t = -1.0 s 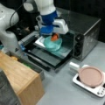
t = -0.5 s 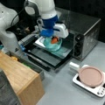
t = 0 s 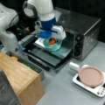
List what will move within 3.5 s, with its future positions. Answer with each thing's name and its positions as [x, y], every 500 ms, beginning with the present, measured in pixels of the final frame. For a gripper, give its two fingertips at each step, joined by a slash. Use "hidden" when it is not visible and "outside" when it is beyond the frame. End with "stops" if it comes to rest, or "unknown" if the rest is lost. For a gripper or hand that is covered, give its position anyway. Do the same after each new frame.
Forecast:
orange toy carrot: [52, 42] [53, 45] [52, 45] stops
gripper: [51, 41]/[56, 42] [48, 41]/[55, 43] [47, 40]/[56, 42] [46, 37]/[56, 37] [44, 38]/[56, 34] [39, 40]/[50, 33] [40, 42]/[49, 36] [39, 42]/[49, 35]

